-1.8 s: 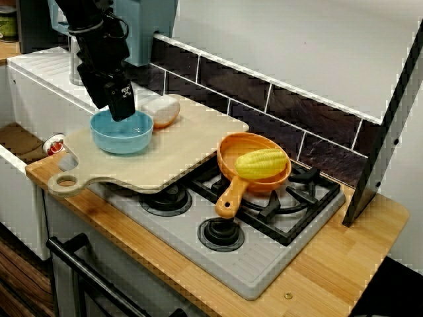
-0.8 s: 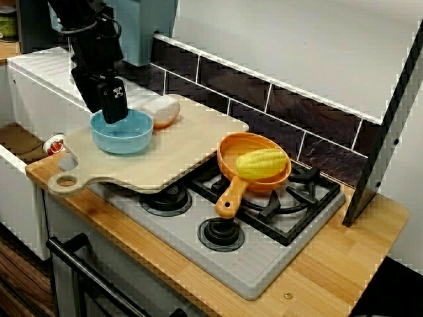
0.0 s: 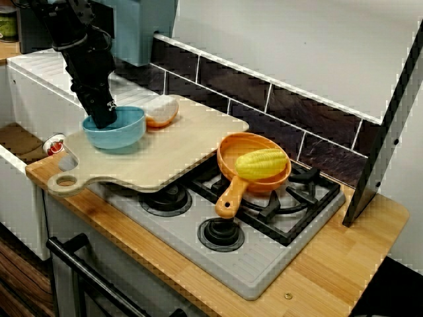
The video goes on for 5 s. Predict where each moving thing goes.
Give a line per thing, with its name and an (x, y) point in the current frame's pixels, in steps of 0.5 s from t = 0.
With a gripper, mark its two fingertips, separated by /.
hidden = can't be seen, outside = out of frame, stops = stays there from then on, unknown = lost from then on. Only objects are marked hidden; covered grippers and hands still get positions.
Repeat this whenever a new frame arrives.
blue bowl: (114, 127) (114, 117) (123, 107) (146, 98) (172, 94) (191, 99) (198, 108) (201, 111) (200, 115) (199, 119) (199, 120)
black robot gripper: (100, 122)/(106, 126) (100, 111)/(106, 115) (109, 101)/(115, 106) (130, 92)/(137, 97) (157, 87)/(163, 92) (176, 92)/(182, 96) (182, 102)/(188, 106) (183, 102)/(190, 106) (175, 98)/(188, 104) (166, 95)/(185, 101) (146, 79)/(167, 85)

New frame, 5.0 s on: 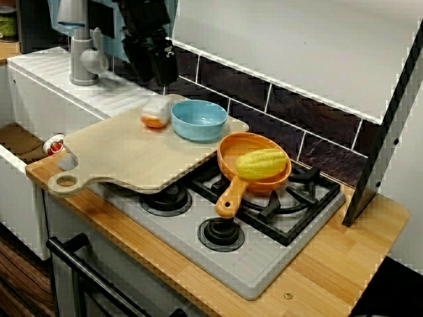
black robot gripper: (146, 79)/(167, 85) (122, 76)/(142, 82) (108, 84)/(128, 90) (115, 81)/(137, 86) (122, 77)/(147, 81) (139, 79)/(164, 80) (151, 87)/(179, 85) (154, 95)/(182, 95) (154, 101)/(183, 101) (150, 102)/(179, 102) (143, 99)/(172, 99)

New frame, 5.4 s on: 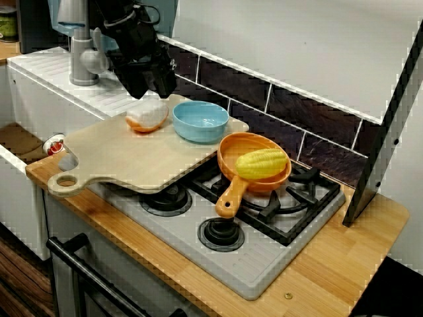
white and orange toy sushi: (147, 116) (144, 117) (143, 117) (143, 117) (141, 117) (139, 117) (137, 118) stops
black robot gripper: (138, 97)/(166, 96) (134, 100)/(163, 99) (131, 101)/(160, 101) (129, 102)/(158, 101) (129, 103)/(158, 103) (128, 104)/(157, 104) (128, 99)/(157, 99) (128, 94)/(157, 93) (129, 93)/(157, 93) (131, 100)/(159, 101) (132, 108)/(161, 110)

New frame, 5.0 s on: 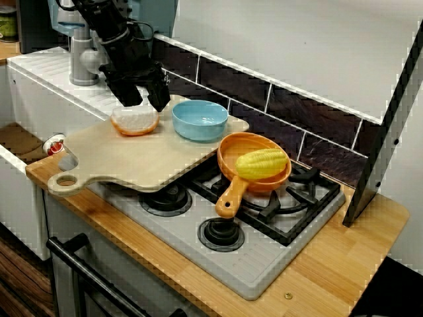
white and orange toy sushi: (135, 120) (134, 120) (133, 120) (133, 121) (133, 121) (133, 122) (133, 122) (131, 121) (131, 115) (133, 103) (135, 91)
black robot gripper: (132, 108)/(161, 110) (130, 109)/(159, 112) (129, 109)/(158, 112) (128, 109)/(156, 112) (127, 108)/(155, 112) (120, 113)/(150, 117) (118, 113)/(147, 116) (120, 116)/(148, 122) (121, 113)/(149, 120) (123, 101)/(151, 109) (125, 89)/(154, 97)

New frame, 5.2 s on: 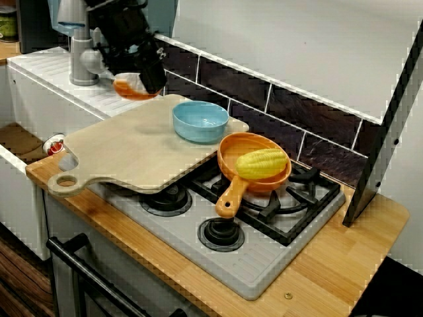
white and orange toy sushi: (136, 86) (158, 83) (188, 85) (204, 109) (206, 117) (206, 117) (206, 116) (206, 116) (206, 116) hidden hidden
black robot gripper: (126, 85)/(155, 92) (149, 82)/(177, 90) (178, 83)/(206, 91) (193, 106)/(220, 114) (187, 110)/(215, 115) (169, 100)/(197, 101) (151, 89)/(178, 87) (159, 104)/(184, 108) (169, 114)/(192, 121) (184, 138)/(208, 150) (198, 165)/(224, 182)

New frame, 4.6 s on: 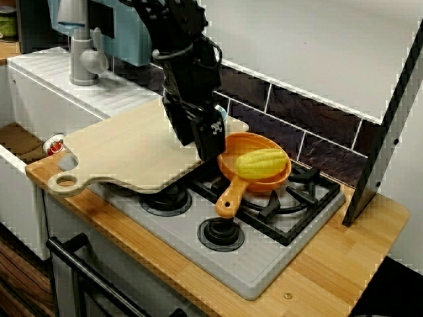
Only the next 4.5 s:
black robot gripper: (187, 144)/(211, 158) (200, 170)/(227, 188) (206, 179)/(239, 197) (212, 184)/(246, 203) (218, 189)/(253, 208) (218, 192)/(254, 209) (216, 190)/(251, 207) (215, 193)/(250, 209) (213, 199)/(246, 219) (215, 193)/(237, 206)

